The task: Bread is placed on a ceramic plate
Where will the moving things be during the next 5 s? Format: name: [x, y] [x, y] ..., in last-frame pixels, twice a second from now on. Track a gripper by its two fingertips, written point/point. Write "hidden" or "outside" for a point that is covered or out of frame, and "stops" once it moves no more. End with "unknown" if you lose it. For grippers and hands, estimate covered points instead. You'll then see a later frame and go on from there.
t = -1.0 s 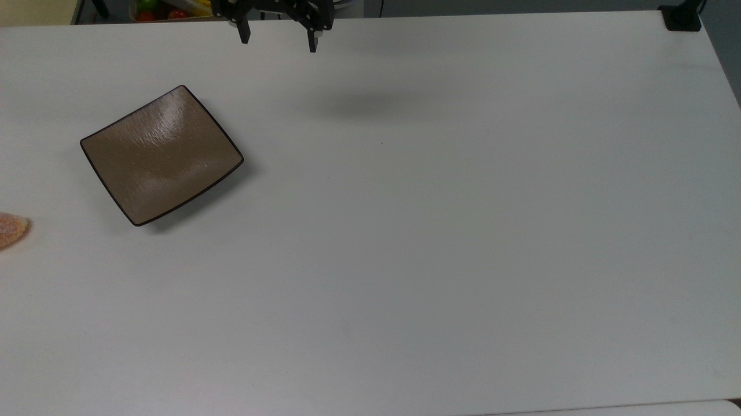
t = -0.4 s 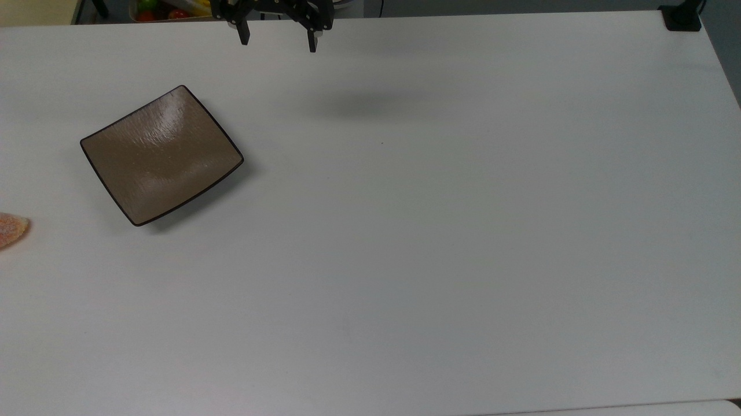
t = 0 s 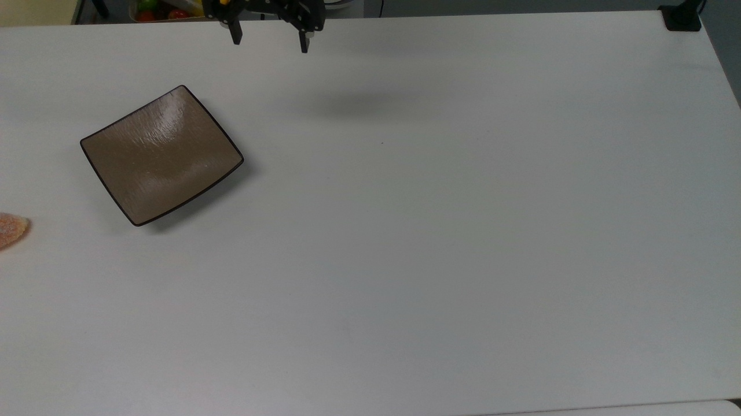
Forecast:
bread roll: [1, 232] [1, 232] [1, 232] [1, 232] [1, 233] [1, 233] [0, 233] hidden [10, 172] [71, 164] [133, 158]
gripper: [241, 41]/[302, 47] [171, 61]/[228, 76] [64, 91]/[102, 118] outside/[16, 176] outside outside outside outside outside [64, 153]/[82, 167] [132, 151]/[153, 163]

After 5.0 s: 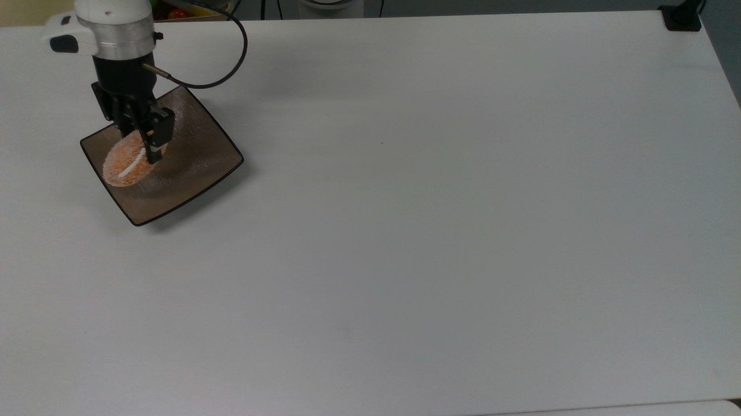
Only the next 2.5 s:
bread roll: [135, 158] [174, 163] stops
gripper: [133, 151]/[154, 163] [156, 157]/[192, 175] [151, 143]/[192, 164] [157, 67]/[207, 84] [237, 27]/[297, 36] [259, 42]/[320, 49]

